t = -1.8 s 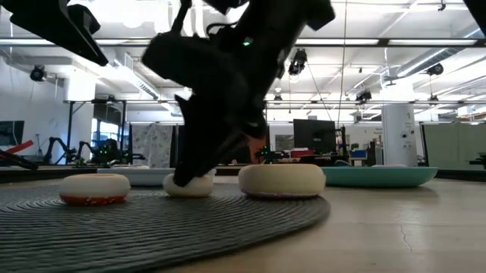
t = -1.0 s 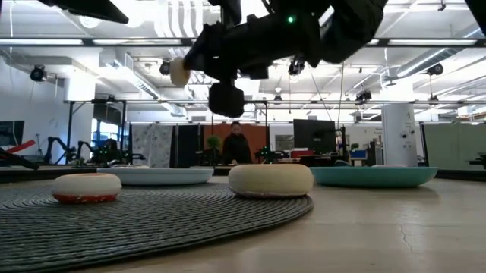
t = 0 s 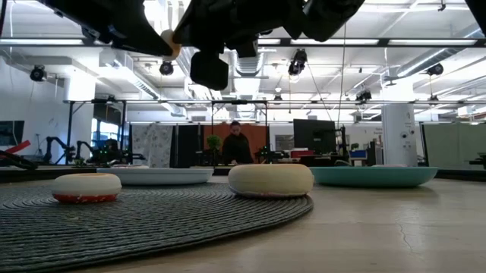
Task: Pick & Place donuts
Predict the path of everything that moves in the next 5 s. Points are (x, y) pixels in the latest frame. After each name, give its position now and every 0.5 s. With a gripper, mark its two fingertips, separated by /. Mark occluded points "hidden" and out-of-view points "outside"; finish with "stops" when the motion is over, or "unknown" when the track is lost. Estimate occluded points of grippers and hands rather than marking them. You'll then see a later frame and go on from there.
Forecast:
small cream donut: (170, 45) (168, 49) (161, 78) (159, 139) (165, 165) (158, 171) stops
small red-iced donut: (87, 188) (87, 188) (87, 188) (87, 188) (87, 188) (87, 188) (87, 188) (87, 188) (87, 188) (88, 188) (98, 174)
robot's left gripper: (162, 50)/(169, 50) (167, 54)/(172, 56) (157, 78)/(157, 79) (156, 143)/(156, 143) (156, 168)/(156, 170) (151, 152)/(149, 155) (124, 88)/(108, 86) (68, 87)/(47, 83) (50, 66)/(36, 55) (63, 57)/(51, 47) (65, 64)/(54, 55)
robot's right gripper: (174, 38)/(174, 38) (174, 45)/(174, 45) (186, 58)/(191, 69) (233, 19)/(245, 35) (229, 27)/(241, 44) (226, 27)/(239, 44) (223, 29)/(232, 51) (132, 64)/(139, 80) (74, 146)/(83, 146) (92, 180)/(99, 174) (94, 177)/(96, 177)

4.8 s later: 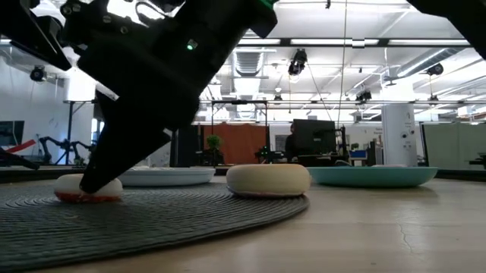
small red-iced donut: (88, 188) (113, 153) (138, 118) (163, 83) (161, 87) (161, 90) (166, 97) (183, 138) (188, 163) (181, 165) (181, 165)
robot's left gripper: (65, 61)/(54, 52) (66, 64)/(55, 56) (115, 48)/(109, 47) (144, 68)/(146, 68) (152, 81)/(157, 82) (157, 89)/(160, 90) (158, 95)/(158, 95) (178, 158)/(178, 158) (179, 166)/(179, 166) (177, 148)/(169, 156) (169, 69)/(161, 66)
robot's right gripper: (93, 185)/(99, 181) (92, 93)/(92, 93) (144, 72)/(144, 72) (168, 78)/(168, 78) (167, 80)/(167, 80) (165, 79)/(165, 79) (188, 76)/(189, 88) (270, 24)/(279, 40) (271, 36)/(280, 52) (267, 38)/(277, 55) (274, 35)/(282, 58)

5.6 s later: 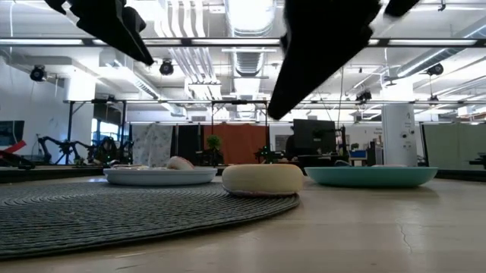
large purple-iced donut: (263, 180) (263, 180) (261, 179) (319, 106) (324, 77) (317, 60) (310, 43) (303, 44) (301, 48) (313, 84) (354, 140)
robot's left gripper: (150, 60)/(143, 57) (151, 61)/(144, 58) (150, 61)/(144, 59) (171, 52)/(166, 49) (202, 51)/(200, 46) (259, 35)/(266, 27) (290, 38)/(302, 31) (283, 46)/(296, 43) (286, 49)/(294, 48) (290, 77)/(291, 77) (333, 140)/(333, 141)
robot's right gripper: (273, 117)/(273, 117) (251, 165)/(254, 156) (253, 168)/(254, 167) (304, 59)/(304, 59) (310, 77)/(310, 77) (303, 41)/(303, 41) (315, 24)/(315, 24) (313, 28)/(313, 28) (310, 30)/(310, 31) (346, 27)/(355, 43) (357, 2)/(366, 21)

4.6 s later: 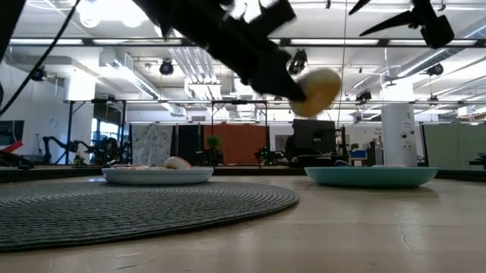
large purple-iced donut: (316, 93) (356, 147) (345, 161) (336, 165) stops
pink-iced donut: (389, 172) (389, 172) (389, 172) (389, 172) (389, 172) (389, 172) (389, 172) (388, 172) (382, 169) (368, 162) (349, 154)
robot's left gripper: (298, 94)/(298, 95) (334, 151)/(334, 151) (321, 153)/(319, 163) (302, 111)/(298, 117) (241, 52)/(238, 46) (194, 49)/(193, 37) (182, 57)/(181, 45) (180, 60)/(179, 49) (179, 62)/(178, 52) stops
robot's right gripper: (349, 17)/(359, 35) (357, 3)/(365, 22) (356, 3)/(365, 23) (365, 22)/(377, 40) (383, 97)/(401, 103) (368, 143)/(380, 143) (383, 168)/(395, 165) (364, 154)/(377, 150) (368, 180)/(380, 175) (354, 145)/(355, 145) (343, 154)/(345, 154)

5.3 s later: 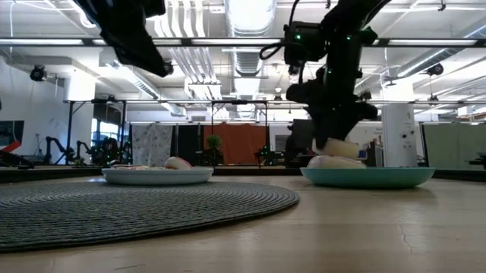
pink-iced donut: (336, 149) (332, 161) stops
large chocolate-iced donut: (131, 171) (131, 171) (131, 171) (131, 171) (131, 170) (139, 163) (201, 111) (240, 84) (252, 86) (265, 88) (307, 105)
robot's left gripper: (165, 71)/(162, 63) (143, 63)/(143, 58) (129, 124)/(135, 124) (124, 151)/(131, 150) (132, 165)/(139, 166) (143, 167)/(144, 168) (216, 101)/(216, 101) (249, 80)/(249, 80) (259, 71)/(259, 71) (262, 68)/(262, 68) (228, 67)/(231, 65)
robot's right gripper: (320, 150)/(330, 151) (311, 131)/(328, 133) (303, 112)/(318, 116) (307, 107)/(322, 111) (309, 108)/(324, 111) (309, 98)/(323, 101) (308, 74)/(324, 85) (272, 65)/(284, 82) (265, 58)/(279, 78) (269, 69)/(273, 75) (314, 87)/(314, 87)

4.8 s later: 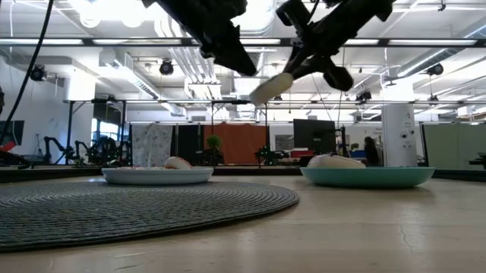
large purple-iced donut: (336, 165) (336, 165) (336, 164) (335, 162) (334, 159) (333, 159) (333, 159) (333, 159) (333, 159) (381, 158) (411, 156)
pink-iced donut: (331, 163) (331, 163) hidden hidden hidden hidden hidden hidden hidden (353, 165) (363, 165)
large chocolate-iced donut: (271, 89) (349, 124) (376, 142) (371, 148) (365, 153) (364, 155) (364, 153) (366, 146) (366, 149) (401, 155) (416, 156)
teal plate: (368, 177) (368, 177) (365, 177) (360, 176) (356, 176) (354, 176) (354, 176) (354, 176) (354, 176) (381, 176) (401, 175)
robot's left gripper: (251, 72)/(253, 71) (217, 56)/(219, 53) (216, 57)/(218, 54) (215, 58)/(218, 54) (214, 59)/(216, 55) (213, 60)/(215, 56) (210, 62)/(213, 59) (210, 63)/(212, 59) (210, 60)/(212, 56) stops
robot's right gripper: (279, 80)/(279, 81) (381, 103)/(381, 104) (388, 144)/(388, 144) (363, 135)/(372, 140) (357, 125)/(364, 129) (366, 130)/(366, 132) (364, 149)/(364, 148) (355, 117)/(356, 117) (358, 124)/(358, 125) (403, 148)/(403, 148) (417, 153)/(427, 157)

